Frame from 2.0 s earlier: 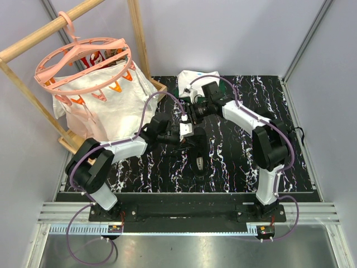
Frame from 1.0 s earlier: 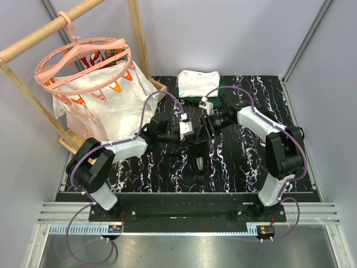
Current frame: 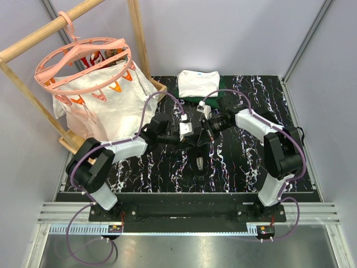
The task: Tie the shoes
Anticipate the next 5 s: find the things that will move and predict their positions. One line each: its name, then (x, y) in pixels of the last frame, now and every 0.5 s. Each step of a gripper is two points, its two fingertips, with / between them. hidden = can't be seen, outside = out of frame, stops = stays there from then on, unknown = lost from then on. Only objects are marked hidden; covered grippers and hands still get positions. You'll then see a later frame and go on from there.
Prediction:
left gripper: (195, 145)/(193, 146) (194, 143)/(192, 146) (195, 143)/(193, 146) (195, 143)/(194, 145) (190, 143)/(188, 145) (186, 143)/(183, 145) (186, 142)/(183, 145) (186, 142)/(183, 144) (186, 142)/(183, 144) (186, 143)/(183, 145) (181, 141)/(179, 143)

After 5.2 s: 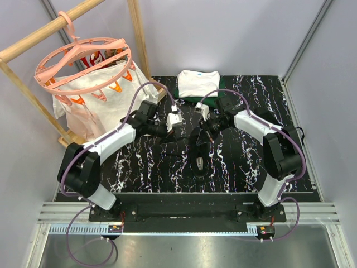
black shoelace: (187, 147) (191, 149) (194, 151) (194, 150) (191, 148) (193, 148) stops
left gripper: (178, 140)/(176, 142) (184, 158)/(181, 160) (206, 158)/(202, 159) (204, 158)/(200, 159) (190, 138)/(187, 142) (193, 140)/(190, 144) (194, 147)/(191, 149) (195, 144)/(193, 145) stops
right gripper: (196, 144)/(198, 145) (196, 143)/(198, 145) (196, 144)/(198, 145) (196, 144)/(198, 145) (195, 146)/(197, 147) (195, 146)/(197, 147) (195, 145)/(198, 147) (197, 142)/(199, 143) (201, 140)/(204, 141) (199, 144)/(201, 146) (199, 145)/(201, 147)

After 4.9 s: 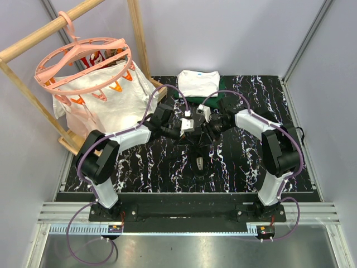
left gripper: (195, 143)/(193, 145) (195, 141)/(193, 143) (192, 146)/(190, 147) (192, 144)/(191, 146) (193, 147)/(190, 150) (197, 152)/(194, 154) (198, 153)/(195, 155) (201, 153)/(198, 155) (204, 151)/(201, 153) (206, 146)/(204, 149) (204, 147)/(201, 149)

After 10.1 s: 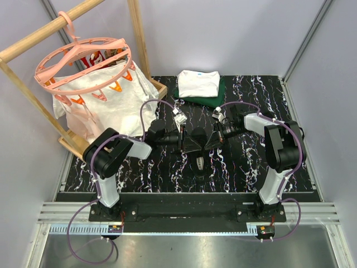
left gripper: (201, 147)/(200, 150) (204, 148)/(203, 151) (204, 148)/(203, 150) (203, 147)/(202, 149) (200, 146)/(199, 149) (200, 145)/(199, 147) (203, 137)/(201, 140) (205, 141)/(204, 143) (201, 139)/(199, 141) (191, 140)/(189, 141) (187, 140)/(186, 142)
right gripper: (204, 147)/(206, 149) (204, 147)/(206, 149) (203, 147)/(206, 149) (203, 147)/(205, 149) (205, 147)/(206, 149) (205, 147)/(206, 149) (205, 147)/(206, 149) (205, 147)/(206, 149) (205, 147)/(207, 148) (208, 149)/(209, 150) (211, 150)/(213, 151)

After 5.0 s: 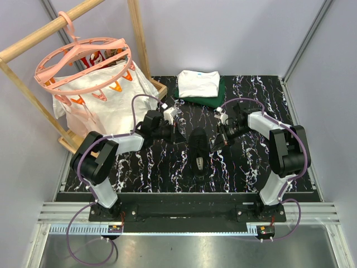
left gripper: (187, 140)/(186, 142) (186, 141)/(185, 142) (187, 140)/(185, 142) (187, 137)/(185, 140) (192, 148)/(189, 150) (190, 152)/(188, 154) (185, 156)/(183, 157) (180, 160)/(178, 161) (179, 161)/(176, 162) (180, 148)/(177, 151) (186, 143)/(183, 146)
right gripper: (211, 150)/(213, 151) (213, 151)/(214, 152) (213, 149)/(215, 151) (212, 148)/(214, 149) (211, 148)/(213, 151) (209, 142)/(212, 145) (208, 140)/(212, 144) (205, 141)/(210, 144) (197, 144)/(201, 147) (199, 146)/(201, 148) (200, 148)/(203, 149)

